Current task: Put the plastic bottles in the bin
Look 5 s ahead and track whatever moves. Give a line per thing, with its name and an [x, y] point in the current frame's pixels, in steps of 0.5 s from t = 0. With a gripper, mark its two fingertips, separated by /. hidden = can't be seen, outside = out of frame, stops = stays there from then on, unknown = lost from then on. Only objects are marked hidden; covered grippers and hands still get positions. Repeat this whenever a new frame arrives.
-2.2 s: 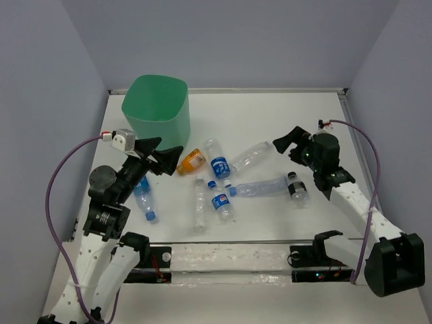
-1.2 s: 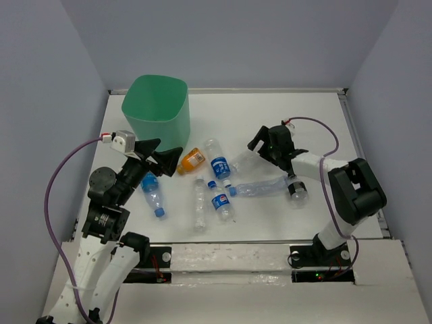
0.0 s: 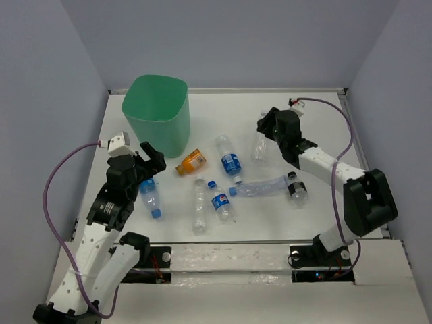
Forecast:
clear bottle with white cap: [261, 138] [230, 96] [179, 73] [159, 96] [154, 118] [159, 118] [160, 127] stops
bottle with light blue label and blue cap: [149, 192] [151, 191] [153, 190] [153, 190] [153, 189] [154, 186] [156, 185] [144, 159] [134, 108] [139, 87] [142, 101]
bottle with dark blue label and white cap: [229, 158] [230, 158] [227, 159] [224, 160] [224, 160] [226, 160] [228, 159] [227, 160] [226, 156] [224, 135] [208, 106]
robot's left gripper: [141, 163]/[162, 154] [133, 179]/[153, 166] [130, 185]/[148, 171] [133, 187]/[152, 174] [135, 185]/[154, 173] [141, 178]/[153, 170] [143, 176]/[155, 168] [129, 156]/[143, 146] [98, 71]/[112, 58] [115, 70]/[132, 58] [110, 72]/[133, 58]
robot's right gripper: [260, 122]/[270, 126] [223, 79]/[233, 80] [167, 50]/[175, 44] [138, 83]/[146, 74] [148, 102]/[162, 89] [206, 113]/[222, 108] [220, 146]/[238, 142] [215, 145]/[232, 141] [218, 142]/[230, 140] [221, 111]/[234, 109] [199, 64]/[214, 60]

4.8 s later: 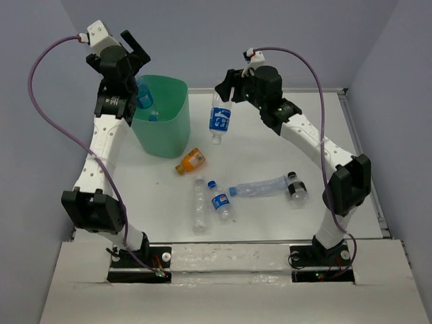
bottle with dark blue label and white cap: [221, 114] [191, 106] [162, 107] [170, 119] stops
small orange bottle: [192, 161] [192, 161] [192, 161] [192, 161] hidden hidden hidden hidden [175, 70] [156, 76] [157, 113]
small bottle with black label: [297, 190] [297, 190] [297, 190] [297, 190] [296, 190] [297, 190] [297, 190] [297, 190] [296, 191] [299, 186] [286, 160]
robot's left gripper: [113, 60]/[135, 45] [123, 123]/[145, 112] [144, 157]/[164, 150] [176, 157]/[198, 155] [190, 152]/[212, 156] [187, 153]/[207, 157] [190, 153]/[206, 157] [196, 139]/[214, 140] [189, 89]/[207, 87] [138, 68]/[155, 59] [139, 85]/[161, 74]
robot's right gripper: [216, 87]/[230, 84] [178, 48]/[194, 41] [153, 79]/[171, 66] [197, 79]/[216, 69] [254, 150]/[270, 153] [266, 162]/[284, 166] [280, 168]/[299, 175] [290, 173]/[310, 184] [289, 186]/[309, 196] [293, 185]/[307, 192] [297, 162]/[310, 170]

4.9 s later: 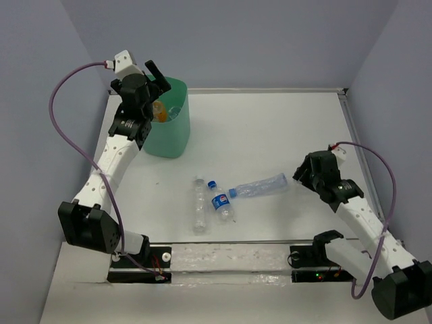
small orange bottle: [159, 112] [151, 116] [152, 116] [152, 117] [152, 117] [152, 117] [152, 117] hidden hidden hidden [152, 117]
small bottle with black label: [304, 176] [239, 119] [166, 77] [149, 112] [151, 116] [151, 117] [151, 117] [151, 117] [151, 117] hidden [151, 116]
slim clear ribbed bottle: [200, 205] [200, 205] [200, 205] [200, 205] [200, 205] [195, 204] [190, 184] [163, 130] [145, 94] [155, 100] [154, 99]
small Pepsi bottle: [221, 202] [221, 202] [221, 202] [221, 202] [221, 202] [221, 202] [221, 202] [217, 201] [209, 188] [191, 134] [166, 104]
robot's left gripper: [138, 86]/[160, 74] [131, 84]/[155, 74] [124, 132]/[147, 123] [171, 178]/[189, 173] [191, 196]/[211, 192] [188, 204]/[209, 202] [185, 197]/[201, 195] [161, 124]/[179, 117] [131, 86]/[149, 76] [127, 83]/[150, 71] [109, 116]/[132, 101]
robot's right gripper: [297, 172]/[311, 180] [235, 120]/[248, 122] [162, 84]/[174, 81] [156, 95]/[173, 89] [217, 151]/[230, 146] [229, 195]/[245, 188] [219, 210]/[235, 203] [216, 214]/[229, 208] [211, 209]/[223, 202] [186, 151]/[200, 141] [156, 106]/[169, 97]

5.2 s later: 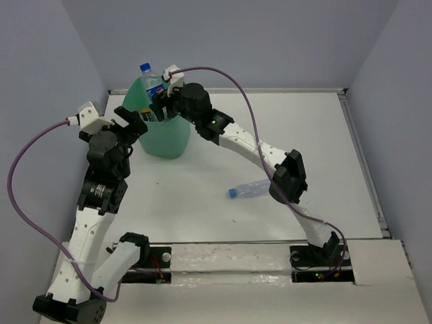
small Pepsi bottle: [155, 90] [166, 109] [166, 109] [166, 109] [166, 109] [166, 109] [166, 109] [166, 109] [167, 107] stops
bluish unlabelled bottle with blue cap: [259, 186] [259, 186] [259, 186] [259, 187] [259, 188] hidden [149, 59] [144, 91] hidden hidden [140, 103]
robot's left gripper: [113, 125]/[136, 112] [122, 123]/[145, 111] [198, 134]/[220, 140] [254, 164]/[269, 181] [275, 173]/[284, 188] [269, 171]/[269, 171] [171, 46]/[171, 46] [133, 59]/[133, 59] [131, 78]/[135, 77] [120, 78]/[143, 67] [115, 76]/[139, 65]
robot's right gripper: [151, 104]/[166, 93] [161, 101]/[180, 88] [250, 117]/[254, 116] [310, 148]/[320, 154] [330, 147]/[340, 153] [321, 146]/[331, 151] [288, 147]/[299, 149] [271, 150]/[282, 150] [264, 153]/[273, 153] [258, 155]/[268, 154] [252, 151]/[268, 146]

